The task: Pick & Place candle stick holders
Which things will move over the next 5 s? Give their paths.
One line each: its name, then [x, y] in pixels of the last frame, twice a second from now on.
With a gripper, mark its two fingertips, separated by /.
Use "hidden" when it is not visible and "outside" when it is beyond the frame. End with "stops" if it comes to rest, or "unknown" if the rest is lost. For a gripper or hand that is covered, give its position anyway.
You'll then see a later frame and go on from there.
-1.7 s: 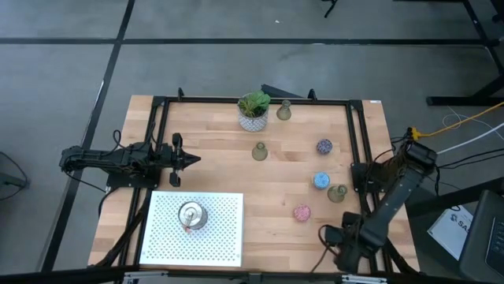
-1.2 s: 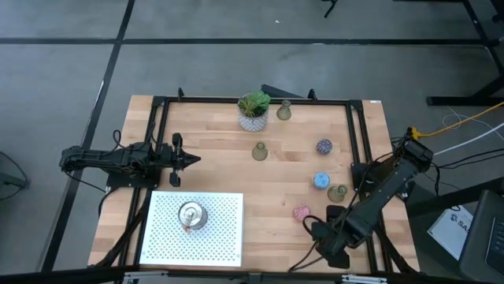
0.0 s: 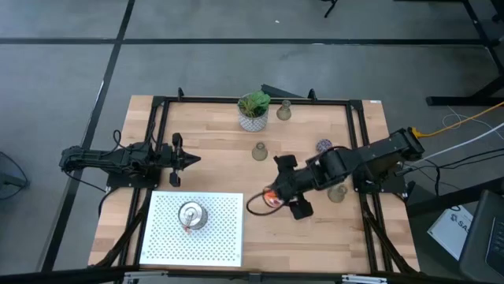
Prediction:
silver candle tin: [275, 196] [259, 199] [245, 201] [236, 207] [231, 211] stops
robot's right gripper: [284, 203]/[277, 182] [270, 201]/[263, 179] [254, 207]/[248, 185] [245, 213]/[239, 191] [240, 218]/[233, 197] [240, 221]/[231, 198] [234, 223]/[225, 199] [247, 216]/[238, 191] [253, 211]/[252, 206] [268, 220]/[268, 220] [250, 213]/[250, 213]

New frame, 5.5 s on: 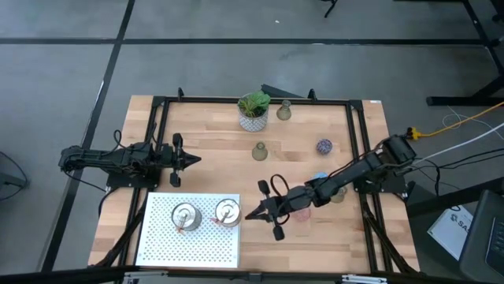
silver candle tin: [228, 212] [225, 213] [222, 213] [220, 212] [218, 212] stops
robot's left gripper: [201, 159]/[201, 159] [201, 159]/[201, 159] [201, 159]/[201, 159] [201, 159]/[201, 159] [201, 159]/[201, 159] [201, 159]/[201, 159] [201, 159]/[201, 159] [199, 157]/[199, 157] [191, 159]/[191, 159] [192, 182]/[192, 182] [195, 203]/[195, 203]
robot's right gripper: [245, 218]/[245, 218] [234, 222]/[234, 222] [232, 225]/[232, 225] [233, 216]/[233, 216] [228, 216]/[228, 216] [233, 226]/[233, 226] [234, 212]/[234, 211] [231, 192]/[231, 192] [232, 186]/[232, 186] [231, 175]/[231, 175] [230, 174]/[230, 173]

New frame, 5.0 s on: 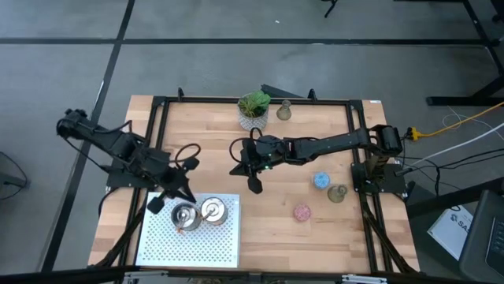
silver candle tin: [186, 217] [186, 217] [172, 232] [161, 242] [155, 246] stops
silver candle tin: [214, 211] [214, 211] [214, 211] [214, 211] [214, 211] [214, 211] [213, 211] [211, 211] [200, 210] [183, 209] [174, 210]
robot's left gripper: [195, 203]/[195, 203] [190, 215]/[190, 216] [177, 230]/[177, 230] [165, 239]/[165, 239] [160, 235]/[160, 235] [187, 196]/[187, 196] [218, 210]/[218, 210] [209, 212]/[209, 212] [196, 211]/[196, 211] [174, 210]/[174, 210] [162, 209]/[162, 209]
robot's right gripper: [230, 174]/[230, 173] [231, 180]/[231, 180] [231, 185]/[231, 185] [231, 186]/[231, 186] [231, 185]/[231, 185] [234, 190]/[234, 190] stops

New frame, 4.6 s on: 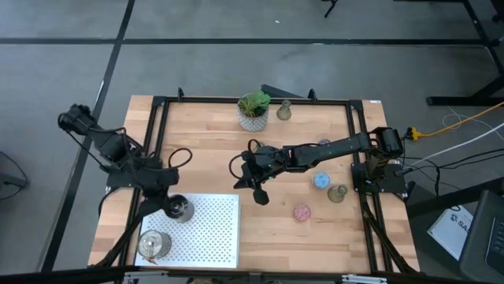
silver candle tin: [180, 208] [172, 210] [172, 210] [169, 211] [165, 211] [159, 214] stops
robot's left gripper: [170, 212]/[170, 212] [160, 209]/[160, 209] [181, 195]/[181, 196] [200, 208]/[200, 209] [185, 212]/[185, 213] [175, 211]/[175, 211] [189, 184]/[189, 184] [190, 166]/[190, 166] [190, 158]/[190, 158] [190, 155]/[190, 155] [190, 148]/[190, 148]
robot's right gripper: [234, 188]/[234, 187] [234, 188]/[234, 188] [233, 187]/[233, 187] [231, 187]/[231, 187] [231, 187]/[231, 187] [232, 187]/[232, 187] [232, 187]/[232, 187] [234, 182]/[234, 182] [241, 164]/[241, 163] [272, 162]/[272, 162] [290, 174]/[290, 174]

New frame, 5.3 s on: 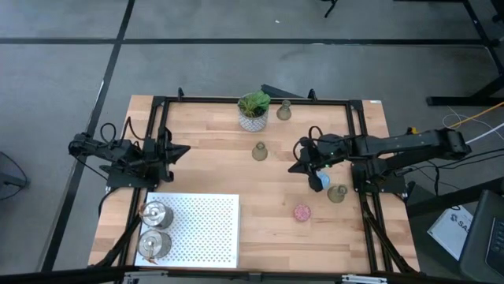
green glass candlestick holder: [260, 151] [260, 151] [260, 151] [260, 151] [260, 151] [261, 149] [262, 149] [263, 150] [265, 150] [260, 147] [242, 144]
robot's left gripper: [190, 148]/[190, 148] [190, 148]/[190, 148] [190, 145]/[190, 145] [191, 140]/[192, 146] [193, 141]/[194, 148] [193, 142]/[194, 148] [193, 142]/[194, 148] [193, 142]/[194, 148] [193, 142]/[194, 148] [191, 140]/[191, 150] [198, 137]/[200, 153]
robot's right gripper: [288, 172]/[288, 171] [284, 166]/[284, 160] [275, 166]/[275, 157] [266, 160]/[266, 150] [263, 154]/[262, 145] [263, 153]/[262, 144] [264, 148]/[263, 141] [265, 147]/[264, 141] [264, 150]/[263, 148] [261, 147]/[261, 146] [247, 137]/[247, 136]

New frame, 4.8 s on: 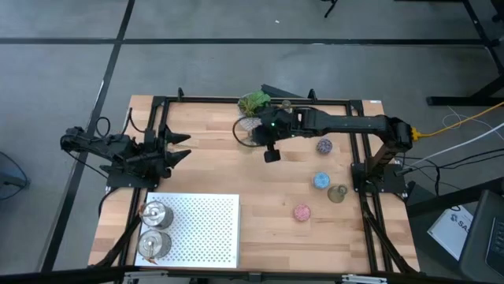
green glass candlestick holder: [250, 142] [237, 146] [234, 149] [234, 151] [228, 158] [212, 173] [197, 189] [190, 201] [196, 208] [202, 215] [207, 218]
robot's left gripper: [191, 137]/[192, 151] [218, 139]/[222, 155] [236, 138]/[240, 153] [240, 137]/[243, 149] [241, 143]/[242, 149] [236, 155]/[235, 162] [207, 184]/[201, 188] [193, 200]/[185, 202] [201, 206]/[193, 206] [208, 218]/[200, 219] [211, 220]/[201, 222]
robot's right gripper: [252, 140]/[252, 138] [244, 142]/[243, 141] [241, 146]/[241, 145] [240, 146]/[240, 145] [241, 147]/[240, 145] [247, 158]/[244, 149] [265, 163]/[260, 153] stops

